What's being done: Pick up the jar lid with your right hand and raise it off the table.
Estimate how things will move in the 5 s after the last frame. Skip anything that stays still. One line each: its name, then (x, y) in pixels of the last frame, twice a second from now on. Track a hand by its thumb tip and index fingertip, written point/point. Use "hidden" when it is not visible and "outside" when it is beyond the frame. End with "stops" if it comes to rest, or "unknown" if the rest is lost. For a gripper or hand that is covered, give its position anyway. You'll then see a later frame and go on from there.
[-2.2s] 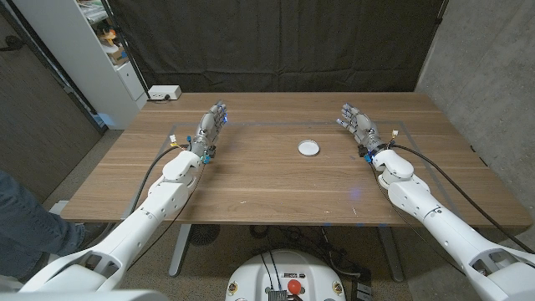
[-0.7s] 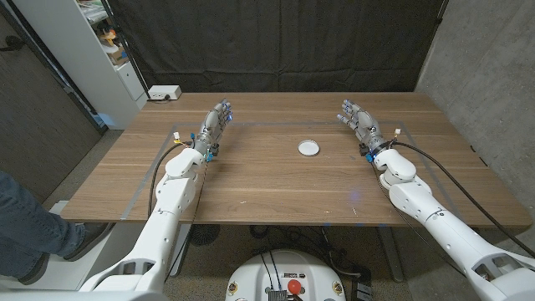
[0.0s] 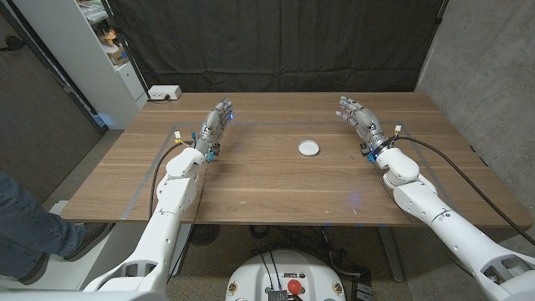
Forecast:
right robot hand: (340, 103)/(342, 97) (340, 102)/(341, 95) (339, 102)/(340, 93) (336, 102)/(338, 91) (331, 103)/(334, 89) (323, 107)/(327, 91) (319, 112)/(323, 92) (317, 116)/(320, 94) (316, 119)/(318, 96) (314, 122)/(315, 98) (312, 125)/(312, 99)

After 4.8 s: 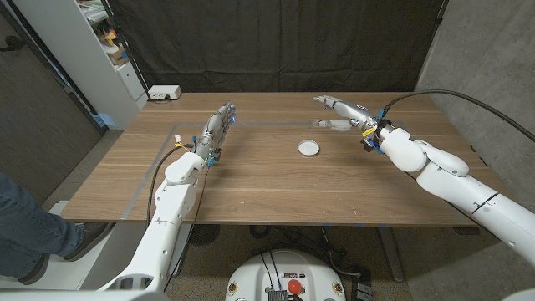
right robot hand: (313, 124)/(313, 99) (310, 127)/(310, 100) (309, 131)/(306, 104) (308, 134)/(303, 106) (308, 138)/(302, 108) (309, 141)/(303, 110) (310, 145)/(304, 115) (311, 149)/(305, 119) (313, 153)/(307, 124) (313, 156)/(306, 127) (312, 158)/(305, 130)

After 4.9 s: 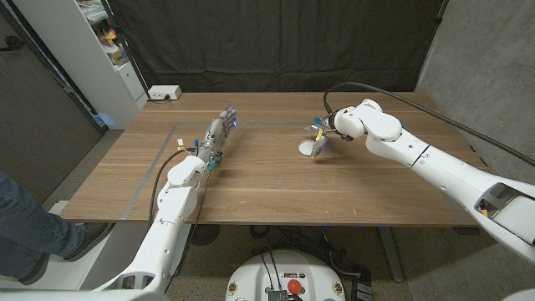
left robot hand: (227, 111)/(231, 105) (228, 111)/(232, 106) (228, 111)/(232, 105) (228, 112)/(233, 107) (228, 113)/(233, 107) (229, 114)/(234, 108) (231, 115)/(236, 109) (233, 115)/(238, 109) stops
right robot hand: (313, 158)/(305, 130) (310, 160)/(303, 130) (310, 161)/(304, 135) (310, 161)/(305, 137) (310, 161)/(306, 138) (310, 160)/(307, 139) (311, 158)/(308, 138) (314, 156)/(310, 137) stops

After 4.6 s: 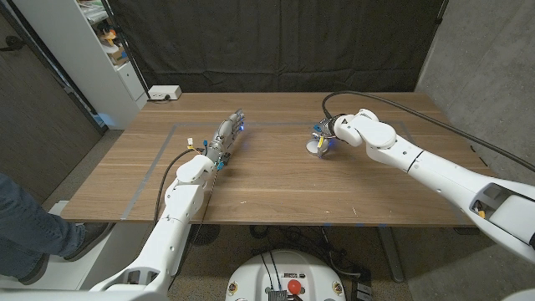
white jar lid: (317, 147) (317, 146) (316, 145) (316, 144) (315, 140) (314, 135) (313, 130) (311, 124) (310, 118) (309, 111) (309, 106)
right robot hand: (320, 158)/(314, 139) (320, 157)/(314, 138) (320, 155)/(314, 138) (319, 153)/(313, 136) (318, 150)/(313, 133) (318, 145)/(312, 128) (317, 140)/(310, 122) (314, 135)/(308, 116) (313, 130)/(307, 110) (312, 123)/(307, 102) (312, 118)/(307, 98)

